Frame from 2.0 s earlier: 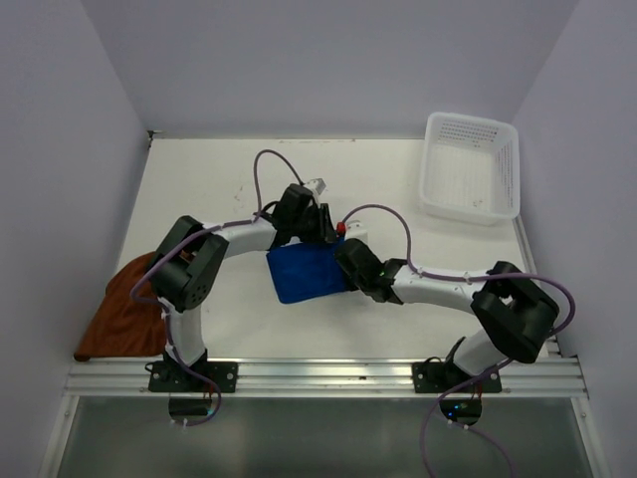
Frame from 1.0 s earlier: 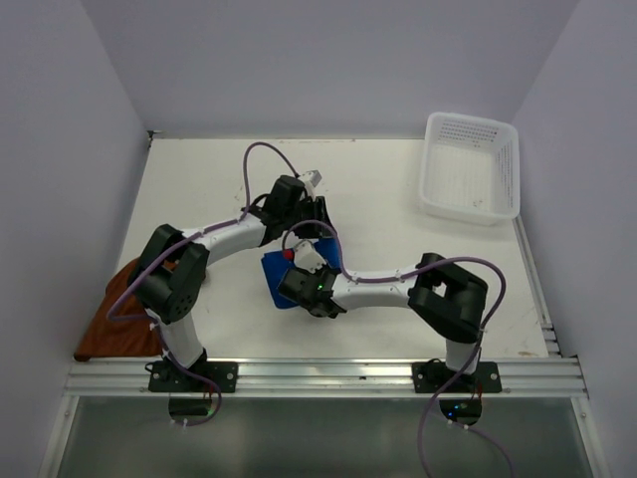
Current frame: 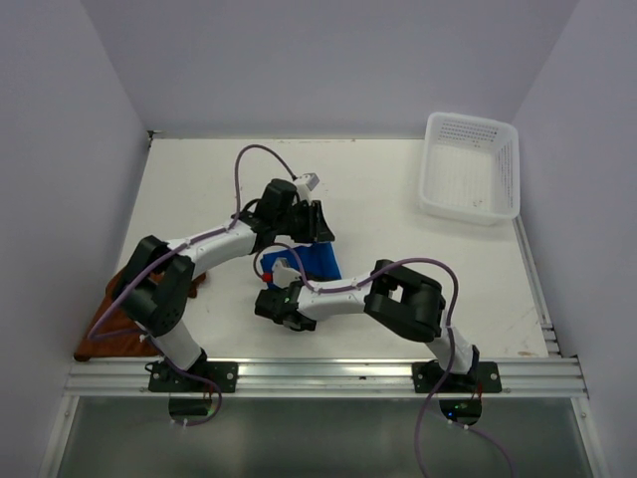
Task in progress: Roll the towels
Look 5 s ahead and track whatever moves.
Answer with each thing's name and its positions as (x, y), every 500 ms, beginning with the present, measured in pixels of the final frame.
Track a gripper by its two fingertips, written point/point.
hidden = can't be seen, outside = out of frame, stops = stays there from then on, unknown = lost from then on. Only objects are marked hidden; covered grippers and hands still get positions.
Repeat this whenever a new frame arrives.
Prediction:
robot's left gripper: (325, 237)/(334, 238) (323, 252)/(330, 252) (318, 254)/(323, 254) (320, 254)/(323, 254) (321, 253)/(324, 253) (321, 252)/(324, 252) (321, 252)/(323, 253) (320, 253)/(323, 253) (319, 252)/(321, 252) (310, 249)/(313, 249) (300, 246)/(303, 246)
robot's right gripper: (333, 282)/(334, 280) (333, 282)/(334, 280) (333, 282)/(334, 280) (334, 290)/(342, 281) (327, 292)/(340, 281) (322, 288)/(337, 280) (337, 270)/(350, 270) (329, 276)/(341, 276) (328, 277)/(334, 277) (328, 278)/(334, 277) (331, 282)/(337, 281)

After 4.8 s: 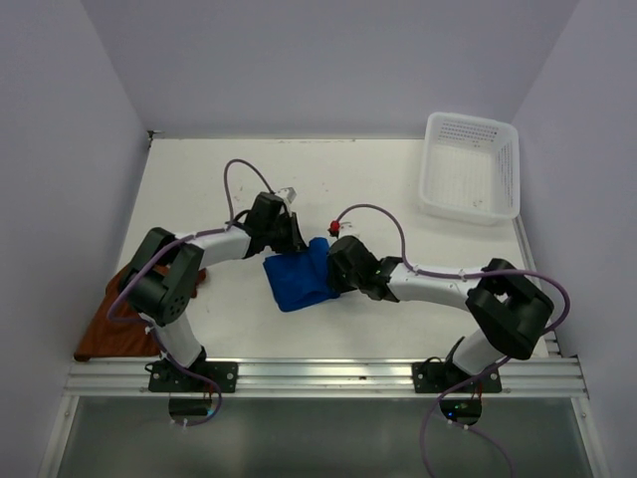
robot's left gripper: (303, 247)/(305, 247) (298, 238)/(301, 237) (306, 239)/(310, 238) (312, 242)/(315, 241) (324, 255)/(324, 255) (322, 257)/(322, 257) (323, 258)/(323, 258) (322, 257)/(322, 257) (320, 257)/(320, 257) (319, 257)/(319, 257) (304, 234)/(304, 234)
robot's right gripper: (329, 281)/(335, 280) (333, 283)/(339, 281) (324, 286)/(330, 283) (322, 288)/(327, 284) (322, 288)/(327, 285) (324, 289)/(328, 286) (306, 293)/(321, 284) (330, 275)/(350, 272) (321, 286)/(338, 288) (323, 288)/(324, 288) (327, 285)/(328, 285)

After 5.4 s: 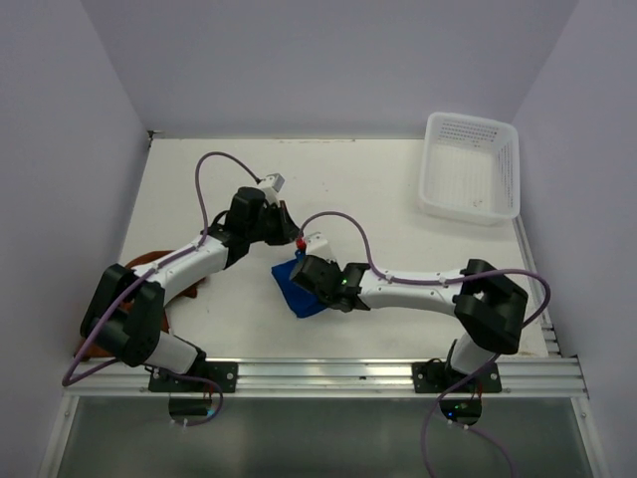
robot's left gripper: (302, 233)/(302, 233) (305, 238)/(305, 238) (309, 254)/(309, 254) (310, 261)/(310, 261) (308, 262)/(308, 262) (307, 262)/(307, 262) (307, 262)/(307, 262) (307, 262)/(307, 262) (306, 254)/(306, 254) (307, 240)/(307, 240) (308, 274)/(308, 274)
robot's right gripper: (327, 287)/(327, 287) (317, 292)/(317, 292) (313, 296)/(313, 296) (314, 298)/(315, 298) (318, 300)/(321, 296) (302, 285)/(313, 279) (318, 286)/(334, 285) (318, 296)/(322, 296) (322, 294)/(326, 292) (322, 296)/(325, 294) (315, 304)/(318, 302)

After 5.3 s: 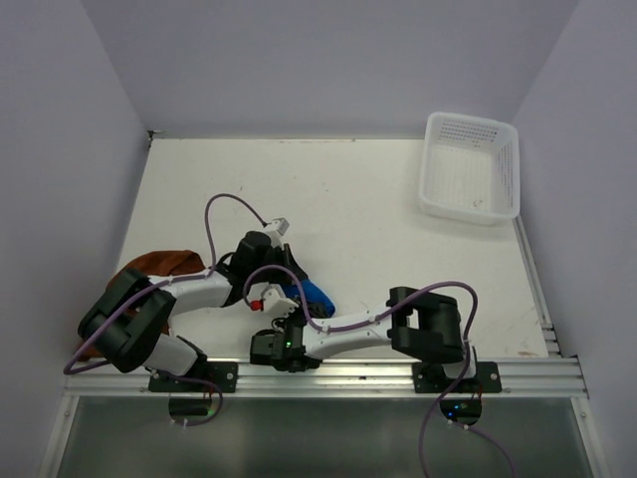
blue towel: (306, 297) (304, 298) (303, 298) (305, 298) (312, 294) (311, 294) (313, 294) (314, 293) (314, 292) (312, 289) (308, 283)
robot's left gripper: (307, 276)/(307, 276) (305, 275)/(305, 275) (304, 275)/(304, 275) (304, 275)/(304, 275) (310, 242)/(310, 242) (305, 262)/(305, 262) (291, 287)/(291, 287) (289, 288)/(289, 288) (290, 285)/(290, 285) (292, 280)/(292, 280) (273, 258)/(273, 258)
robot's right gripper: (315, 306)/(320, 301) (310, 308)/(331, 293) (317, 304)/(336, 296) (322, 305)/(322, 305) (334, 306)/(335, 306) (333, 304)/(333, 304) (331, 304)/(332, 303) (317, 296)/(338, 283) (306, 306)/(326, 290) (312, 299)/(326, 289) (311, 289)/(322, 282)

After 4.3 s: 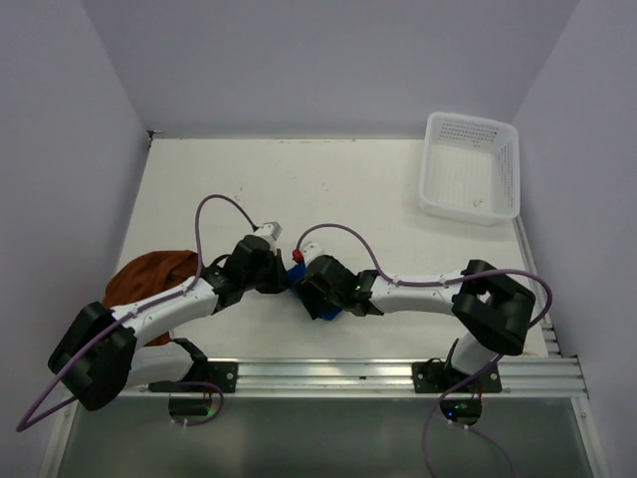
blue towel: (314, 292) (310, 286) (317, 260) (389, 149) (440, 161) (460, 182) (466, 190) (469, 190) stops
robot's left gripper: (292, 282)/(292, 282) (286, 278)/(286, 278) (261, 238)/(261, 238) (254, 233)/(254, 233) (252, 235)/(252, 235) (254, 237)/(254, 237) stops
robot's right gripper: (307, 305)/(327, 289) (313, 295)/(325, 286) (317, 272)/(328, 265) (376, 151)/(389, 151) (435, 163)/(447, 166) (456, 188)/(466, 193) (462, 196)/(476, 202) (462, 194)/(483, 203) (467, 188)/(490, 198) (477, 181)/(487, 186) (468, 196)/(476, 199)

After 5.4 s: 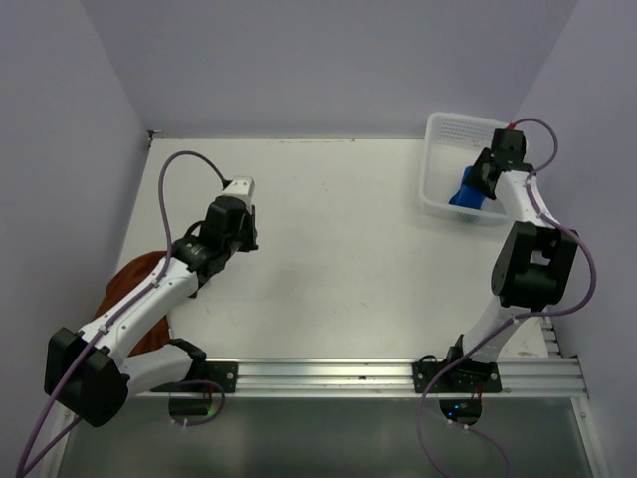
brown towel: (135, 307) (135, 307) (137, 306) (149, 300) (187, 278) (236, 255) (249, 251) stops
robot's left gripper: (249, 232)/(255, 232) (197, 246)/(219, 238) (182, 271)/(204, 258) (195, 281)/(196, 280) (235, 211)/(235, 211) (303, 212)/(307, 211) (300, 223)/(320, 222) (255, 274)/(267, 272) (234, 301)/(248, 298) (237, 301)/(250, 298) (246, 297)/(246, 297)
robot's right gripper: (469, 185)/(481, 192) (437, 196)/(437, 196) (373, 240)/(373, 240) (363, 244)/(363, 244) (364, 243)/(364, 243) (378, 236)/(378, 236) (385, 235)/(385, 235) (380, 236)/(380, 236) (376, 237)/(376, 237) stops

